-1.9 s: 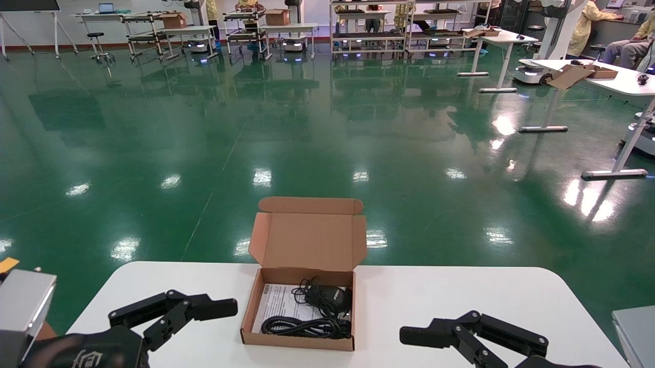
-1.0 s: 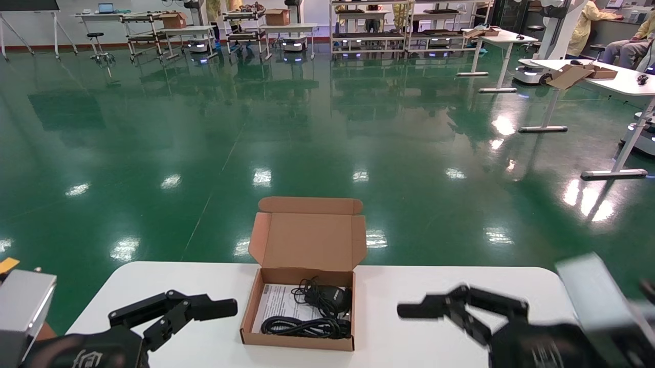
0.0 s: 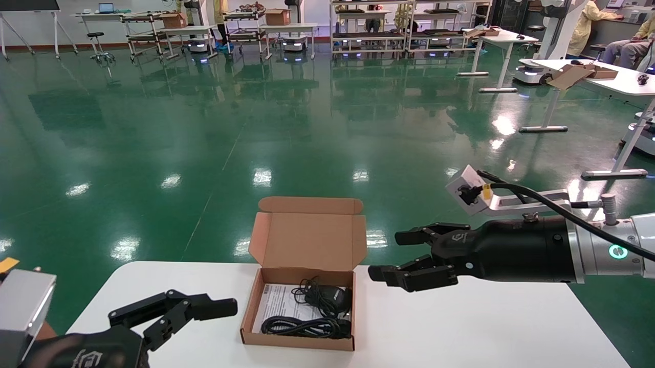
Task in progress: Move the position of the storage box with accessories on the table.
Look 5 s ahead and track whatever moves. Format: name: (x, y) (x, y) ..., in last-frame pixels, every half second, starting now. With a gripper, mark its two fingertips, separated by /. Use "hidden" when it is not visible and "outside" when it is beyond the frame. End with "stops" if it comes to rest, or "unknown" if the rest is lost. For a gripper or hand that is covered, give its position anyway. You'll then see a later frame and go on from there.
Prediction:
robot's right gripper: (379, 276)/(397, 248) (367, 251)/(390, 238) (358, 260)/(386, 253) (349, 290)/(379, 284) (344, 309)/(375, 304) (342, 321)/(374, 315) (344, 317)/(376, 309) (342, 310)/(373, 301) (341, 316)/(373, 306) (342, 317)/(372, 308) (344, 316)/(367, 309)

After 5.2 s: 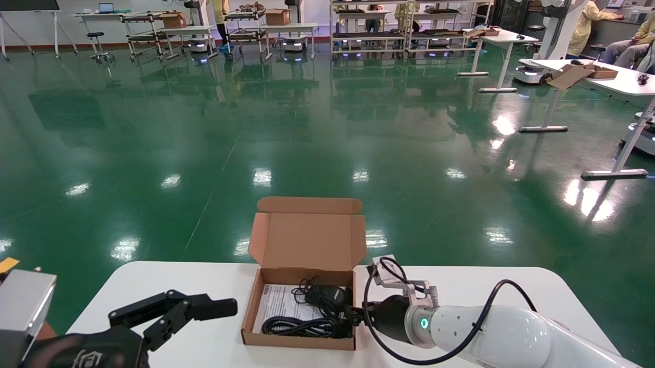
open cardboard box with accessories: (305, 275) (292, 287) (301, 285) (317, 248) (386, 223) (476, 225) (553, 241) (551, 280) (542, 296) stops
robot's right gripper: (347, 316)/(364, 311) (354, 315)/(359, 313) (363, 300)/(365, 300) (388, 264)/(390, 263) (458, 236)/(459, 235) (561, 235)/(563, 235) (633, 263)/(636, 263) (632, 305)/(634, 305) (623, 328)/(625, 328) (616, 328)/(619, 328) (617, 318)/(628, 318)

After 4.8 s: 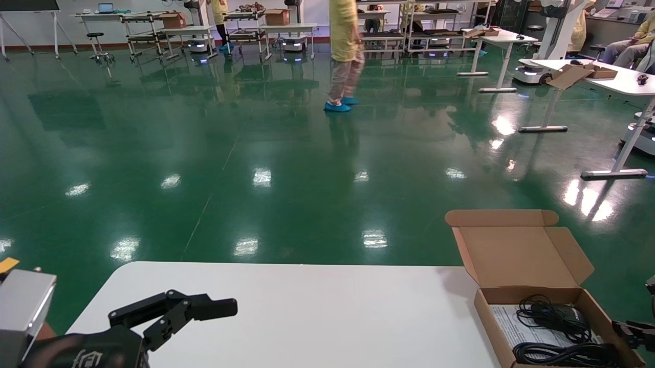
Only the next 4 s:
robot's right gripper: (621, 326)/(627, 325) (603, 295)/(624, 296) (575, 233)/(607, 239) (553, 223)/(585, 228) (492, 239)/(516, 235) (448, 270)/(466, 250) (422, 343)/(432, 287) outside/(412, 365) outside

